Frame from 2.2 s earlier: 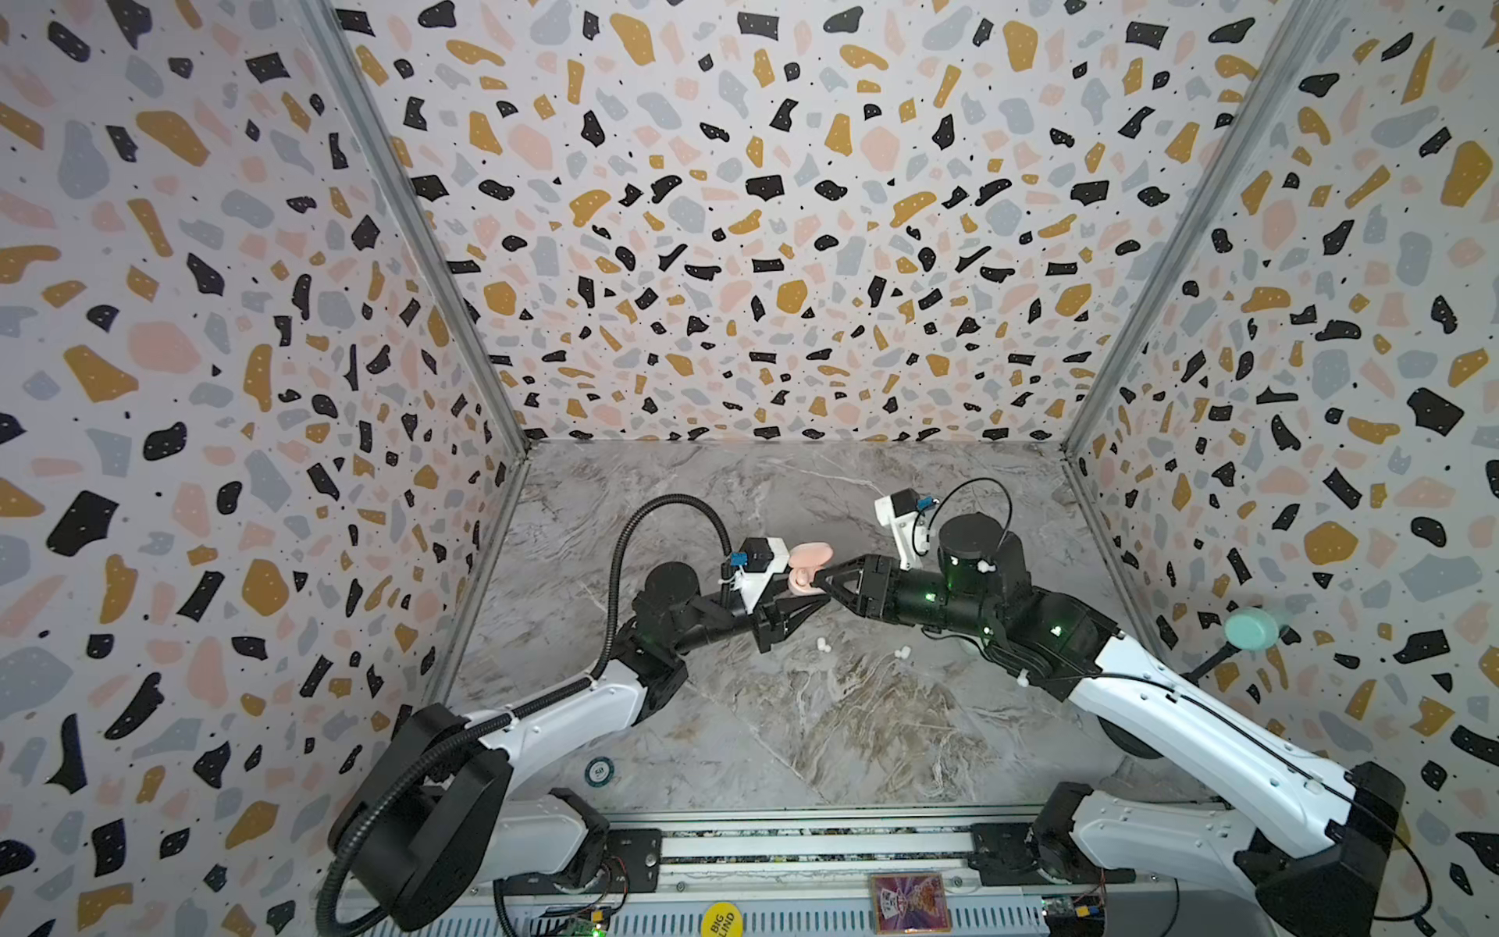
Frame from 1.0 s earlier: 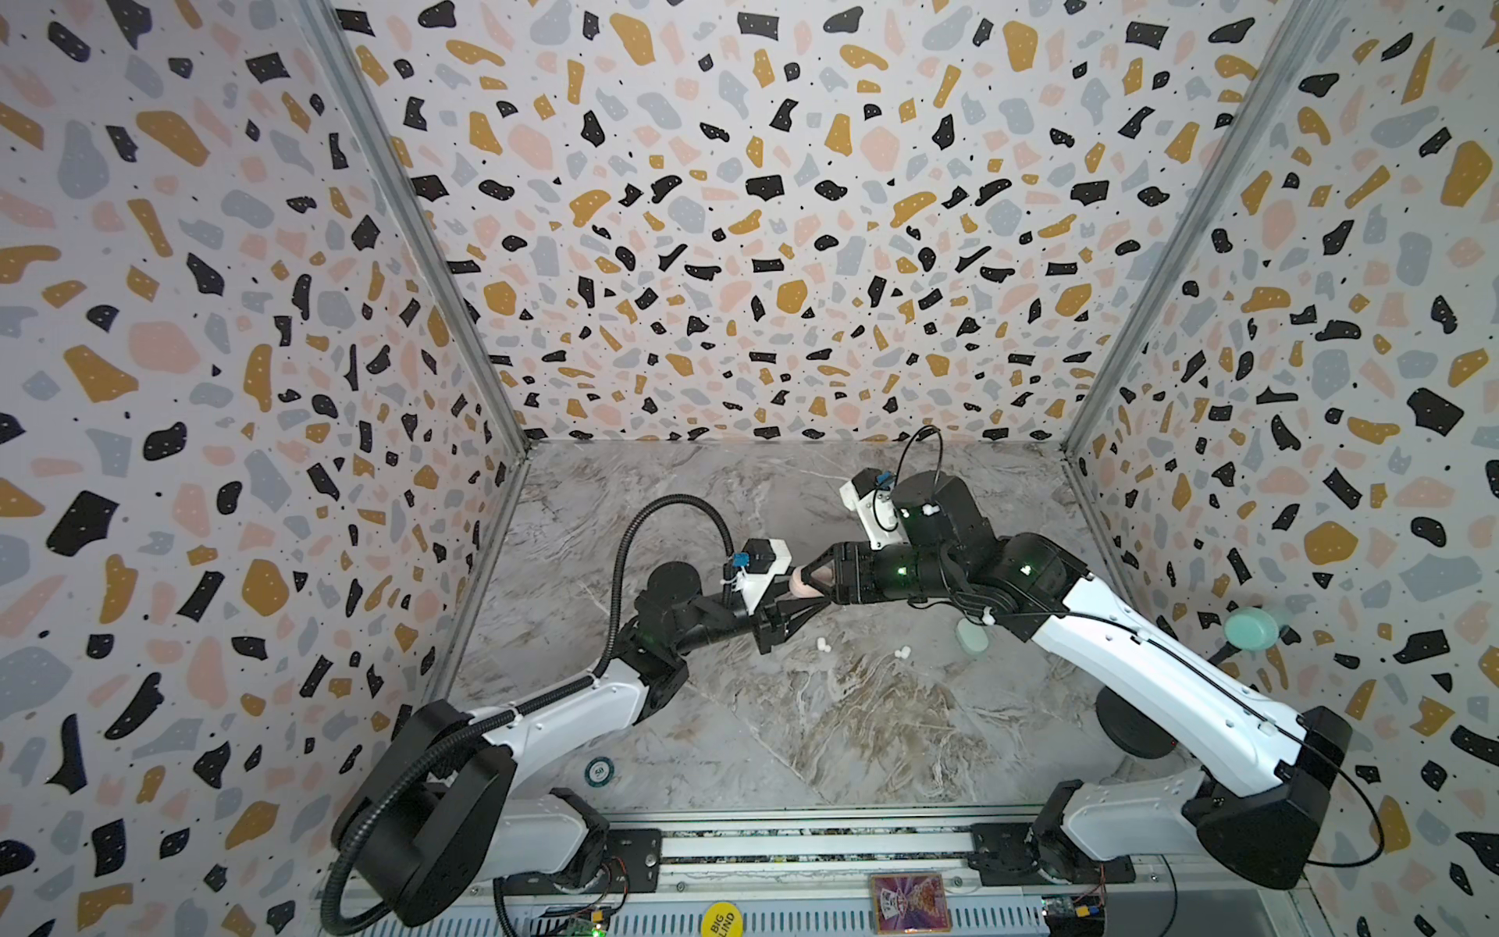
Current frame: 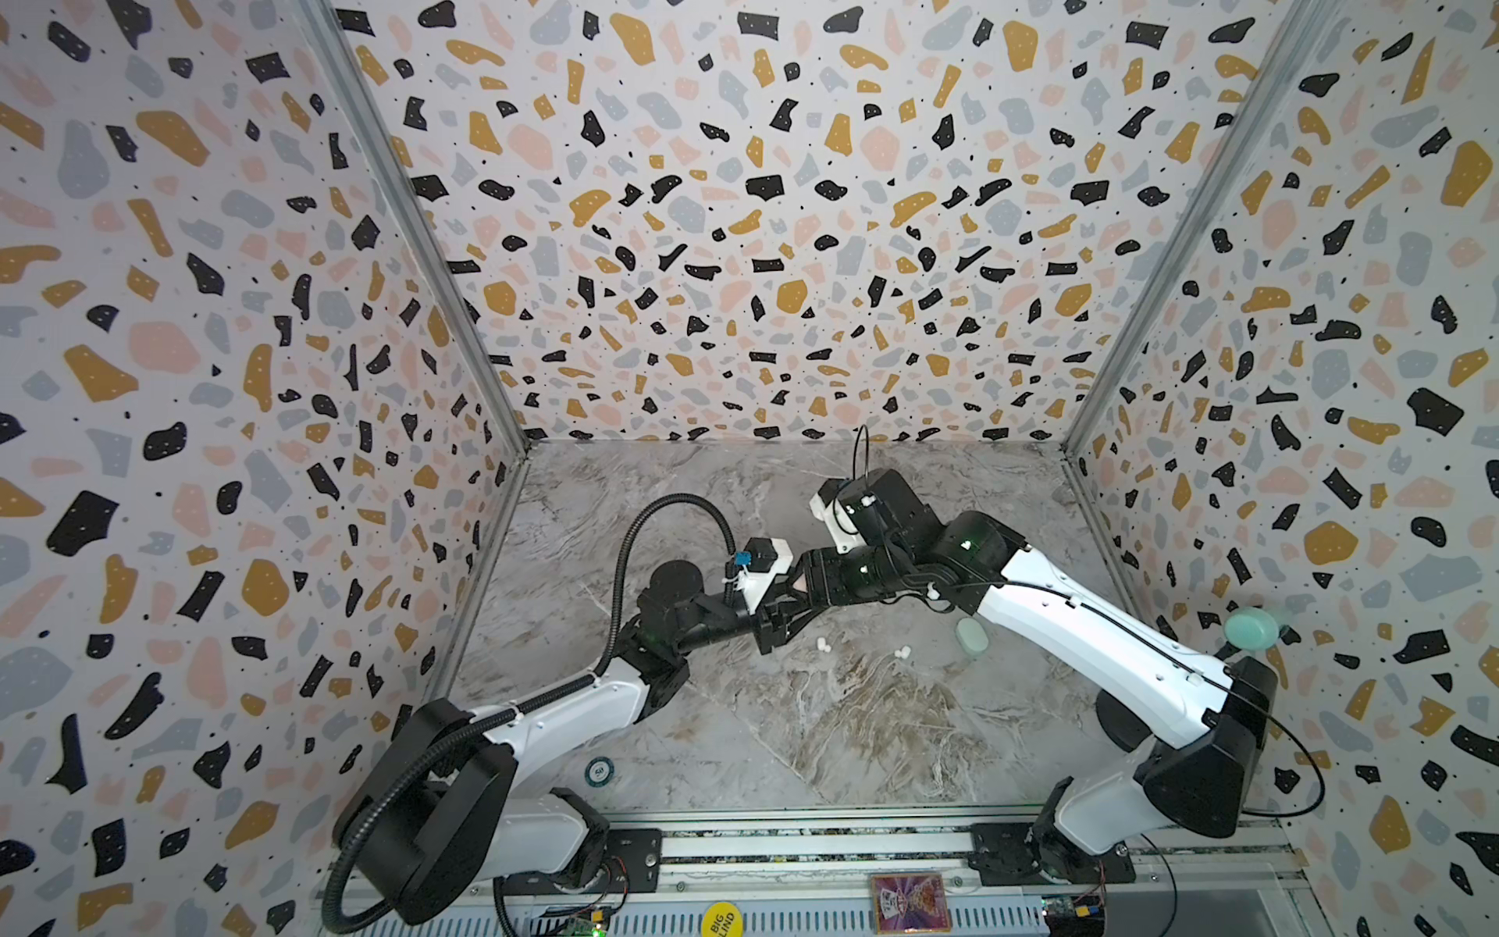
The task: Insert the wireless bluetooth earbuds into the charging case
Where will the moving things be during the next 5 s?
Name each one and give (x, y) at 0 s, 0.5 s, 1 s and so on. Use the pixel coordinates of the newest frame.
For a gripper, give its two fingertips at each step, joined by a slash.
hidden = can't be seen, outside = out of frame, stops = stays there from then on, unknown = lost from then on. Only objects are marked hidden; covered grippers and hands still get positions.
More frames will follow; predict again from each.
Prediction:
pink charging case: (806, 581) hidden hidden hidden (899, 602) hidden hidden hidden (899, 602) stops
white charging case: hidden hidden (747, 614) (747, 614) (747, 614) (747, 614) (750, 613) (779, 608) (813, 604) hidden (801, 595)
robot's left gripper: (818, 576)/(831, 603) (771, 551)/(814, 595) (715, 549)/(769, 574) (700, 549)/(756, 568) (669, 558)/(728, 566) (628, 556)/(690, 555) (617, 564)/(679, 560) (618, 566)/(680, 562) (622, 569)/(683, 564) (627, 570)/(686, 565) (636, 568)/(694, 565)
robot's right gripper: (787, 587)/(822, 583) (862, 571)/(896, 573) (899, 586)/(931, 591) (896, 597)/(938, 602) (816, 586)/(863, 581) (730, 614)/(777, 596) (723, 611)/(767, 587) (777, 594)/(821, 576) (787, 607)/(837, 599) (753, 614)/(802, 613) (755, 584)/(808, 576)

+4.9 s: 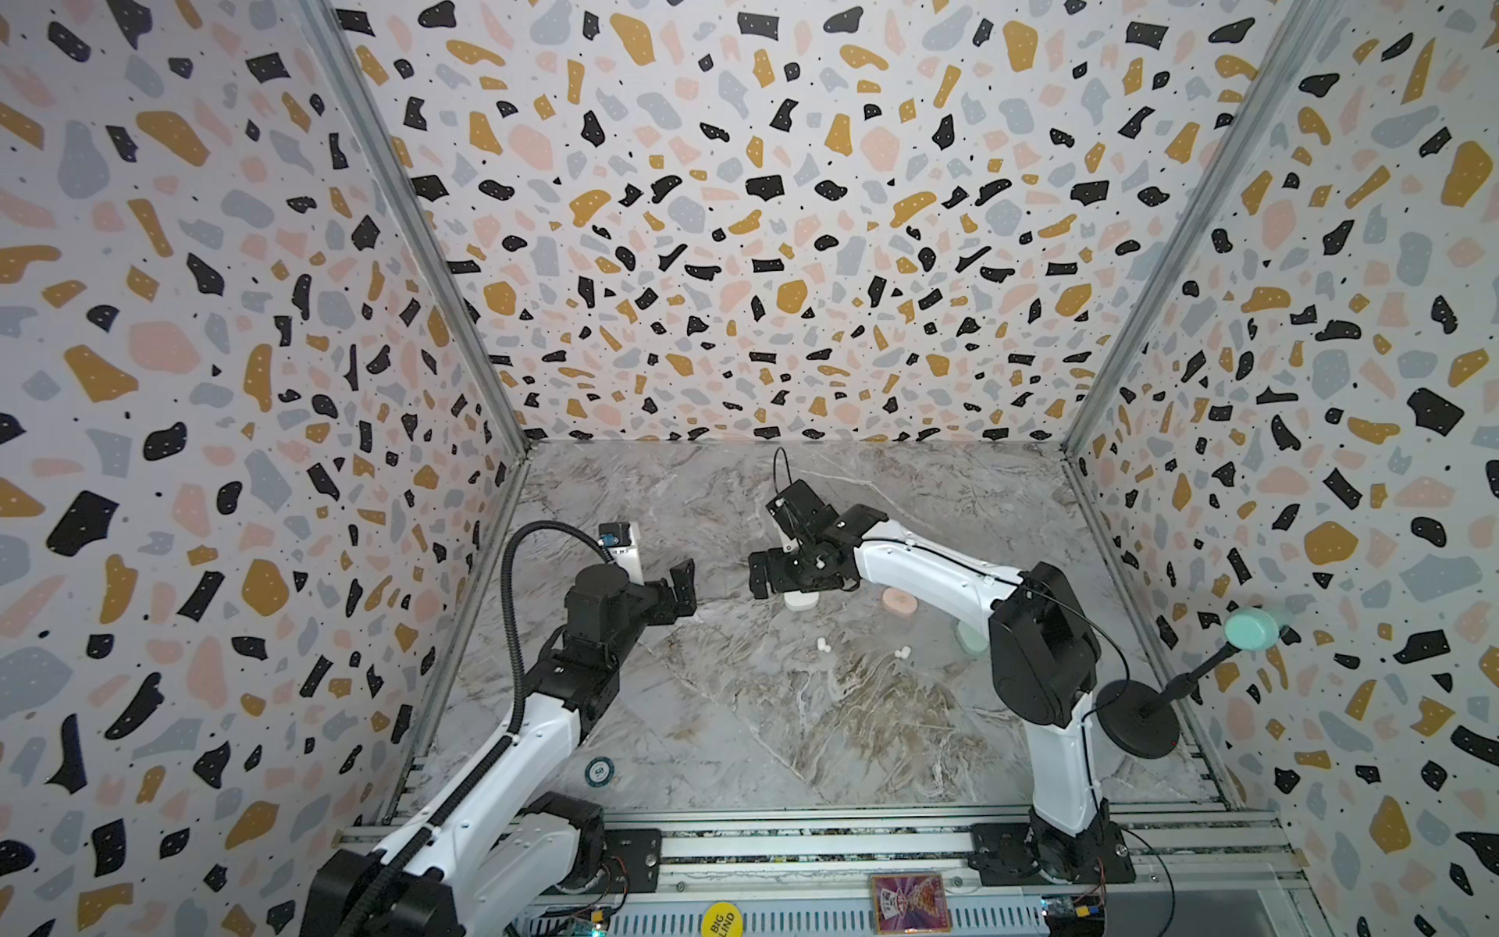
white charging case: (801, 595) hidden hidden hidden hidden (824, 565) (816, 579) (810, 586) stops
robot's left gripper: (630, 568)/(690, 564) (662, 570)/(715, 573) (664, 568)/(718, 571) (665, 568)/(718, 571) (698, 573)/(748, 586) (773, 577)/(814, 619) (801, 571)/(827, 614) (806, 577)/(826, 612) (810, 583)/(824, 609) stops
robot's right gripper: (751, 586)/(805, 579) (776, 604)/(822, 596) (782, 599)/(820, 592) (784, 597)/(816, 592) (791, 571)/(825, 567) (808, 566)/(842, 562) (801, 584)/(834, 580) (796, 587)/(829, 584) (793, 590)/(825, 585) (790, 590)/(826, 585) (815, 564)/(863, 561)

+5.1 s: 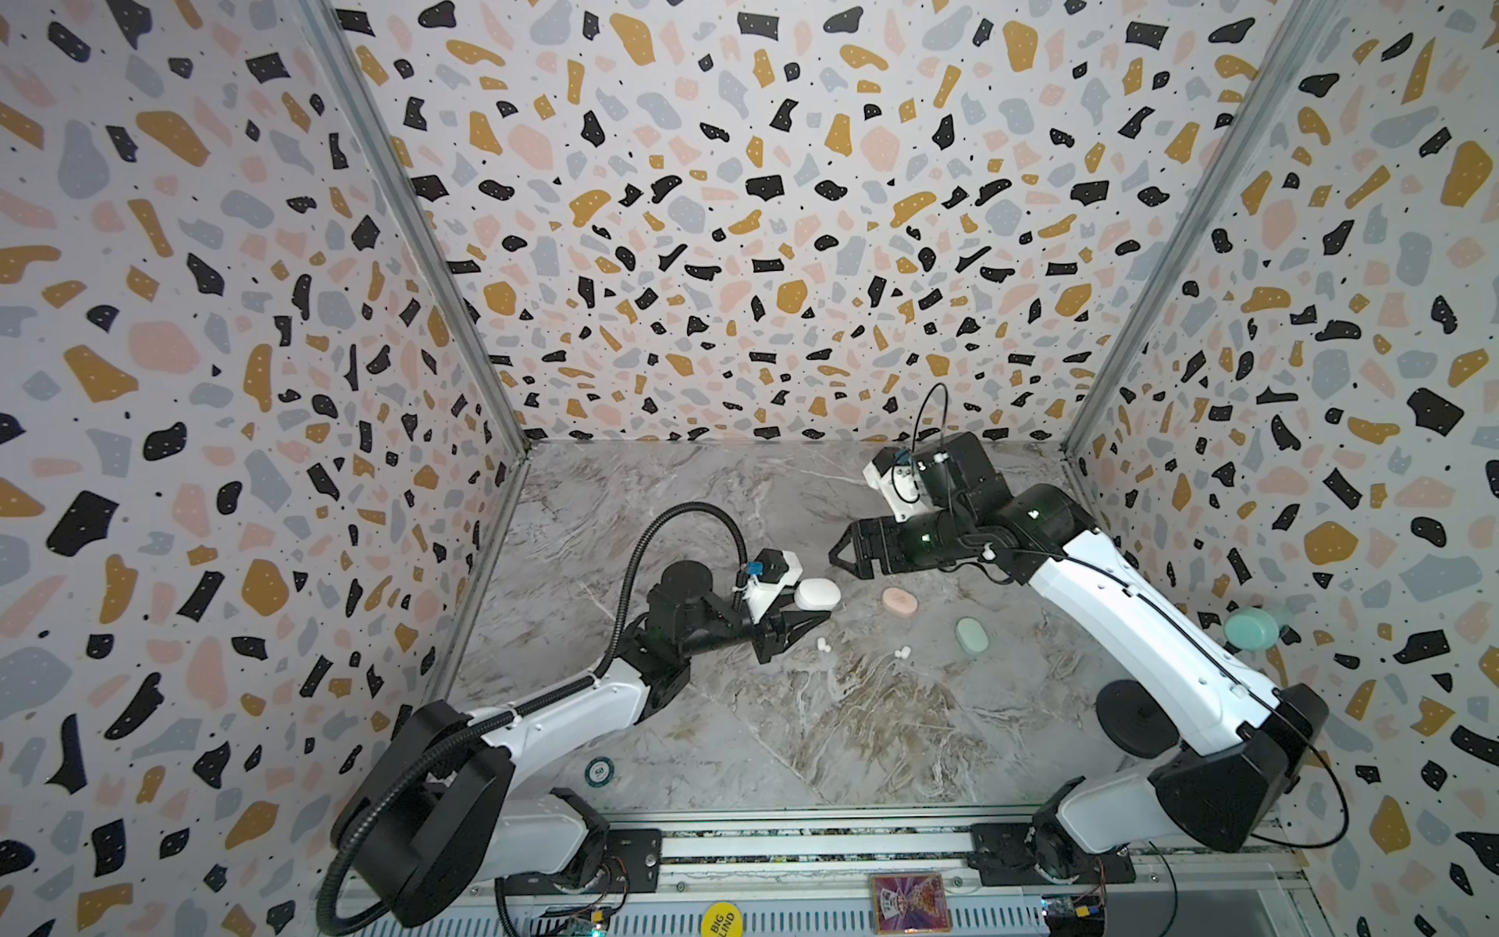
white charging case: (817, 595) (817, 605) (817, 614) (817, 614) (817, 614) (817, 610) (817, 605) (817, 600) (796, 578) stops
robot's right gripper: (828, 559)/(876, 552) (825, 628)/(860, 582) (823, 624)/(859, 576) (826, 599)/(868, 554) (815, 627)/(848, 574) (822, 628)/(858, 576) (827, 596)/(869, 548) (826, 595)/(871, 547) (860, 595)/(909, 564) (889, 639)/(933, 648) (877, 647)/(917, 659)

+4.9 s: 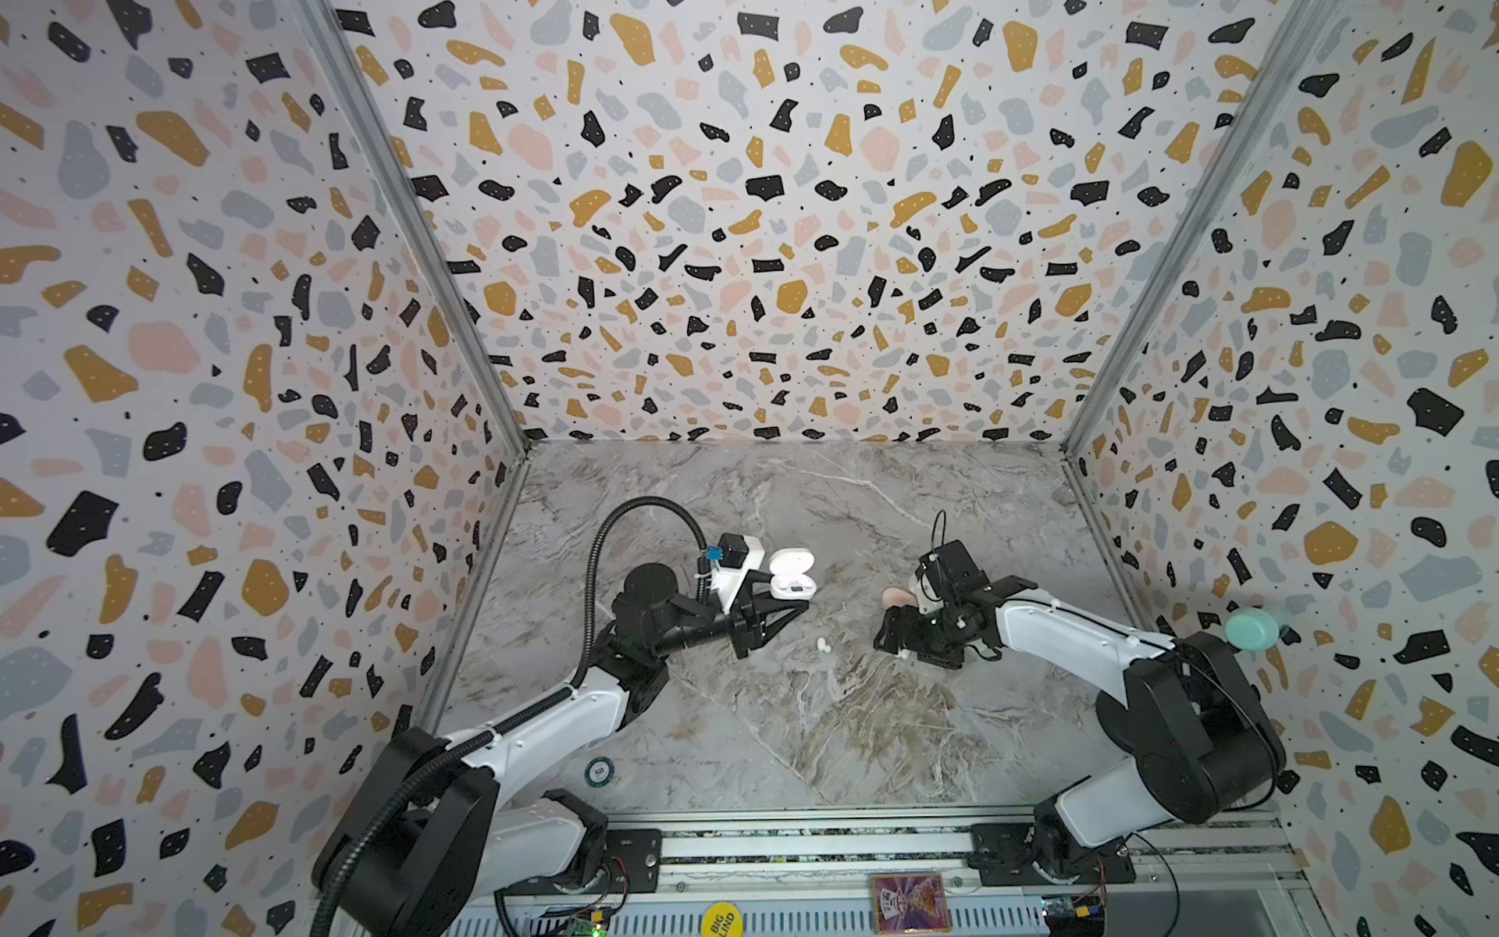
white earbud: (902, 651) (902, 651) hidden hidden hidden hidden hidden hidden hidden hidden (845, 563)
robot's right gripper: (876, 644)/(917, 656) (868, 643)/(905, 655) (844, 631)/(880, 642) (855, 636)/(883, 644) (849, 633)/(875, 640) (856, 632)/(877, 635) (858, 636)/(873, 637) (861, 637)/(873, 637) (862, 628)/(869, 628) (857, 567)/(864, 567) (842, 557)/(846, 555)

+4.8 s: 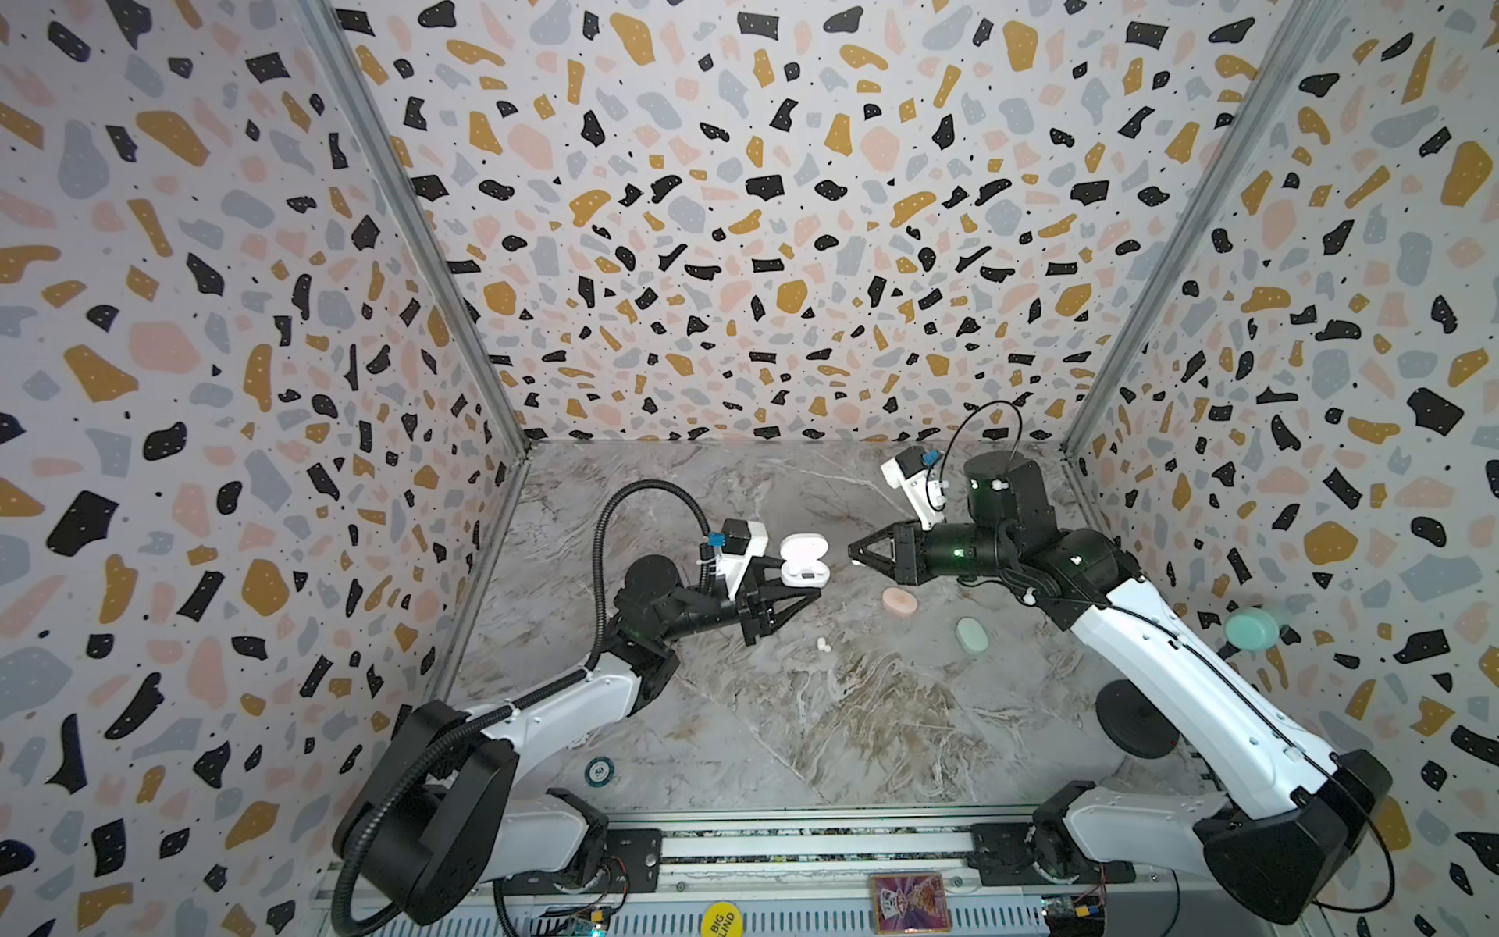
white charging case: (803, 560) (812, 567) (817, 572) (817, 573) (817, 574) (817, 574) (810, 567) (789, 554) (767, 540) stops
white earbud: (852, 560) (833, 569) (821, 576) (820, 580) (819, 583) (818, 587) hidden hidden hidden hidden hidden
robot's left gripper: (812, 571)/(819, 592) (823, 577)/(830, 599) (826, 582)/(832, 605) (826, 582)/(832, 606) (826, 583)/(832, 607) (825, 585)/(831, 609) (824, 582)/(831, 605) (790, 562)/(800, 582) (775, 551)/(786, 569) stops
robot's right gripper: (849, 551)/(854, 549) (829, 562)/(833, 560) (821, 570)/(825, 568) (820, 574)/(823, 573) (818, 579)/(821, 577) (819, 581)/(827, 577) (821, 574)/(839, 566) (842, 617)/(866, 609) (822, 643)/(851, 641) (808, 638)/(829, 636) (811, 640)/(826, 639)

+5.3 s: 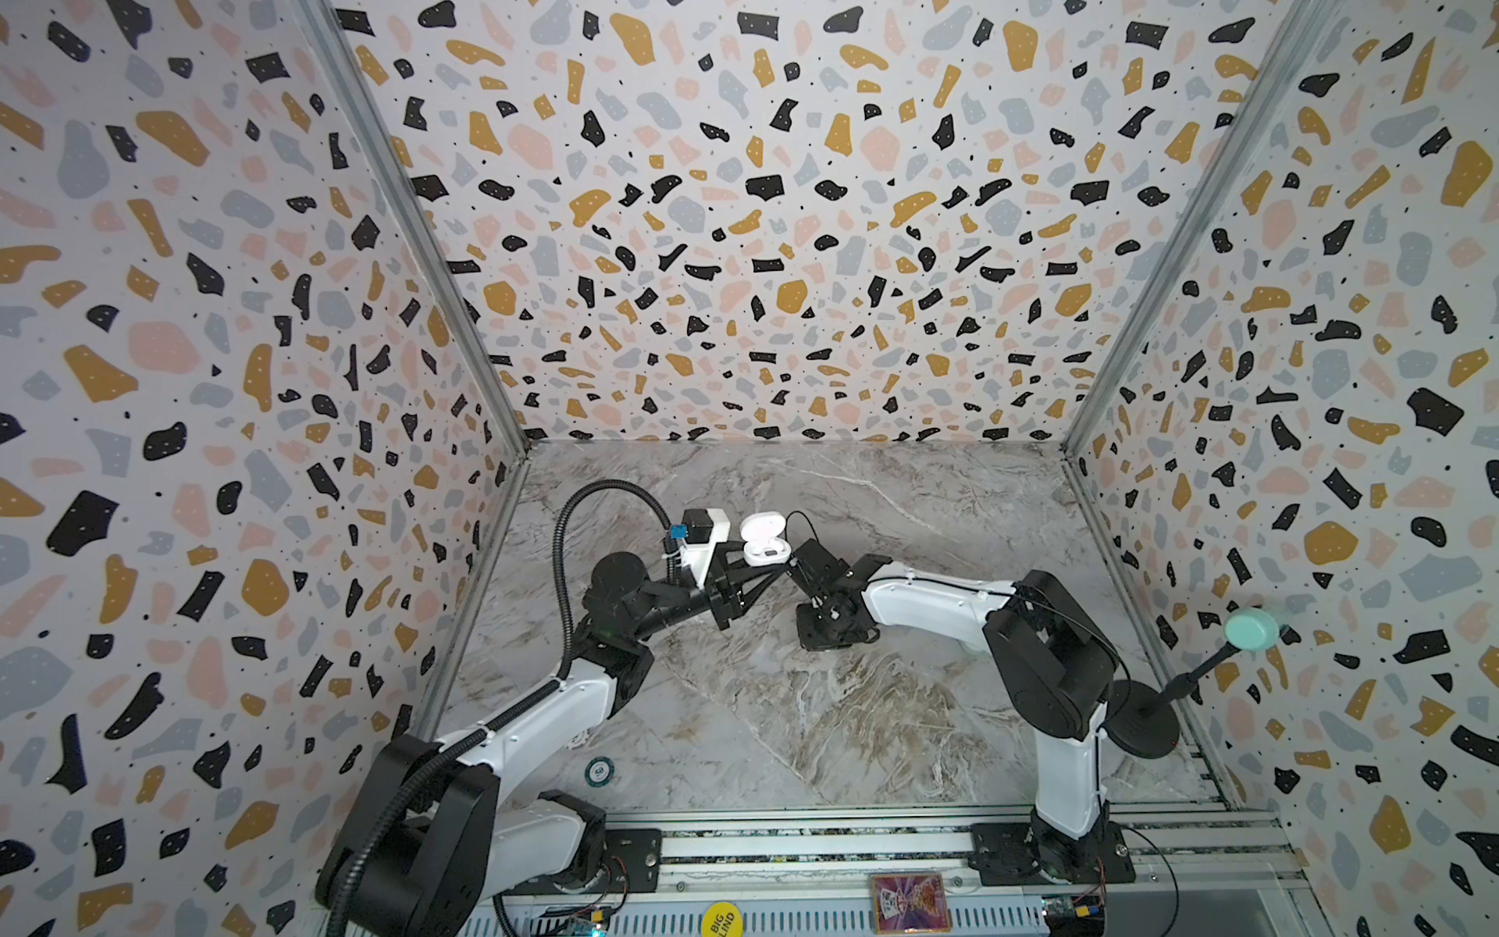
white earbud: hidden hidden (846, 565) (826, 561) (794, 555) (770, 552) (768, 559) hidden hidden hidden hidden
robot's right gripper: (814, 640)/(823, 639) (831, 631)/(839, 631) (848, 578)/(855, 579) (814, 545)/(820, 546) (775, 539)/(780, 540) (766, 539)/(771, 540) (764, 551)/(769, 552) (765, 553)/(777, 555) (783, 552)/(799, 554) (792, 488)/(819, 490) (764, 509)/(792, 508)

